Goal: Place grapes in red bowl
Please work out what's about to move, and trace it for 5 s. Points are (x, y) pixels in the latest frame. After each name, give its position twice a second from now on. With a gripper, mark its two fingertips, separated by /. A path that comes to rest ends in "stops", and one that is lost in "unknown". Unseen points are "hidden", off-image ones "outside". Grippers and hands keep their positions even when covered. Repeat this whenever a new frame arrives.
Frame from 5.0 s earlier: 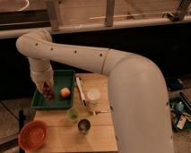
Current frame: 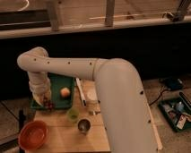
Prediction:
bunch of dark red grapes: (48, 103) (49, 103) (49, 103) (50, 103) (51, 102) (52, 103) (45, 106) (39, 110) (35, 113) (33, 115) (31, 117)
robot's right gripper: (48, 104)/(42, 109) (48, 104)/(43, 108) (49, 103)/(44, 108) (50, 103)/(45, 108) (50, 103)/(45, 107) (51, 103)/(46, 107) (41, 108)/(40, 109) (34, 114)/(33, 115) (31, 116)/(30, 117) (29, 118)/(28, 119) (26, 120)/(25, 121)

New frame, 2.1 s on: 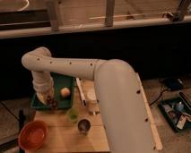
bunch of dark red grapes: (51, 102) (50, 103) (43, 107) (38, 111) (35, 114) (33, 115) (30, 117) (27, 120) (27, 120) stops
robot's right gripper: (50, 103)/(45, 107) (50, 103)/(47, 106) (39, 109)/(38, 110) (33, 115)/(32, 116) (30, 116)/(29, 117) (29, 118)/(27, 119) (26, 120)/(24, 121) (23, 122)/(21, 123) (22, 123)/(20, 124) (21, 123)/(20, 124) (28, 118)/(12, 130)

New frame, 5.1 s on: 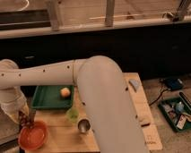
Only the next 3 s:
bunch of dark red grapes: (26, 120) (27, 122) (31, 129) (34, 135) stops
robot's right gripper: (30, 117)/(10, 132) (33, 114)/(6, 134) stops

